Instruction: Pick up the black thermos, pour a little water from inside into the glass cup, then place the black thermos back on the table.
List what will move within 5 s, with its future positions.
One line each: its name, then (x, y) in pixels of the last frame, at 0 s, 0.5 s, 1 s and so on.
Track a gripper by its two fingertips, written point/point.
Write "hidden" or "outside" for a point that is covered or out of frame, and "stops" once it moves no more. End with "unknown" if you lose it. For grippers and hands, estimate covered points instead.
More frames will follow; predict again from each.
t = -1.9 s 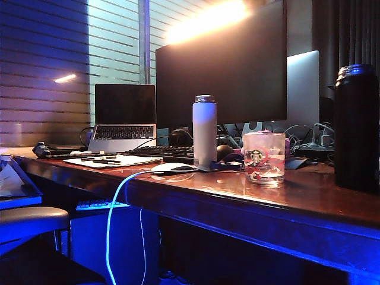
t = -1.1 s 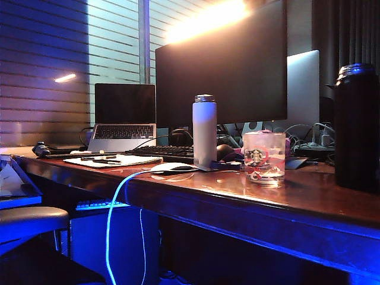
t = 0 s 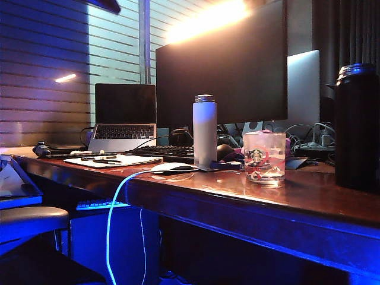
robot's left gripper: (121, 17)/(121, 17) (127, 14)/(127, 14) (138, 6)/(138, 6) stops
robot's right gripper: outside outside outside (362, 96)/outside (351, 107)/outside (347, 129)/outside (342, 122)/outside (343, 123)/outside (337, 128)/outside (342, 125)/outside (345, 125)/outside

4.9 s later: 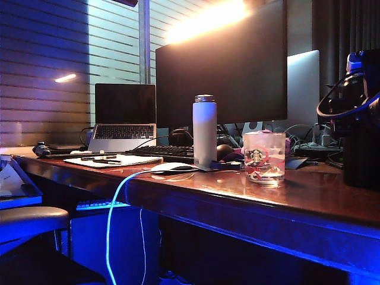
black thermos: (364, 127) (362, 118) (335, 105) (327, 115) (322, 123) (319, 131) (322, 132) (320, 126) stops
robot's right gripper: (345, 124)/outside (342, 119)/(377, 114) (315, 100)/(346, 95) (299, 121)/(327, 111) (299, 126)/(324, 112) (294, 140)/(315, 123) (301, 143)/(318, 122) (300, 134)/(315, 112) (302, 136)/(315, 112) (299, 138)/(309, 113) (305, 138)/(311, 111)

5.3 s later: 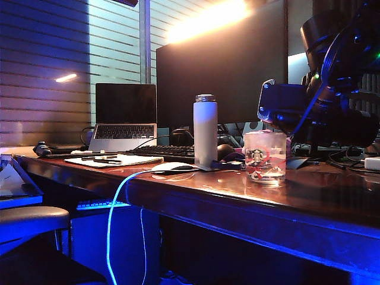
black thermos: (320, 123) (321, 122) (321, 122) (321, 122) (321, 122) (319, 122) (316, 121) (318, 117) (336, 110) (346, 117) (353, 126)
robot's right gripper: (306, 138)/(311, 111) (307, 138)/(310, 111) (307, 138)/(310, 111) (307, 138)/(310, 111) (307, 138)/(310, 111) (305, 137)/(310, 111) (294, 136)/(307, 113) (291, 117)/(314, 101) (316, 107)/(346, 97) (317, 114)/(349, 110) (325, 124)/(356, 121)

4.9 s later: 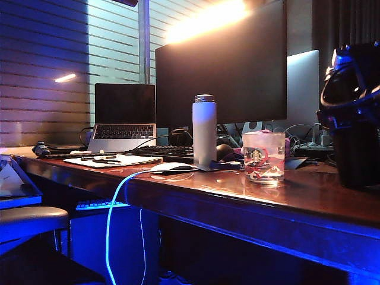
robot's left gripper: (138, 5)/(138, 5) (138, 5)/(138, 5) (138, 5)/(138, 5) (138, 5)/(138, 5) (138, 5)/(138, 5) (138, 5)/(138, 5) (138, 5)/(138, 5) (138, 5)/(138, 5) (138, 6)/(138, 6) (138, 6)/(138, 6) (104, 1)/(104, 1)
robot's right gripper: (327, 124)/(359, 120) (321, 126)/(358, 122) (319, 128)/(363, 123) (320, 109)/(365, 105) (330, 112)/(377, 107) (375, 93)/outside outside outside outside outside outside

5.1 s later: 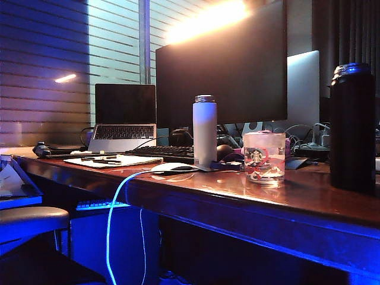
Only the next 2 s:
robot's left gripper: (82, 2)/(82, 2) (0, 33)/(0, 33) outside outside outside

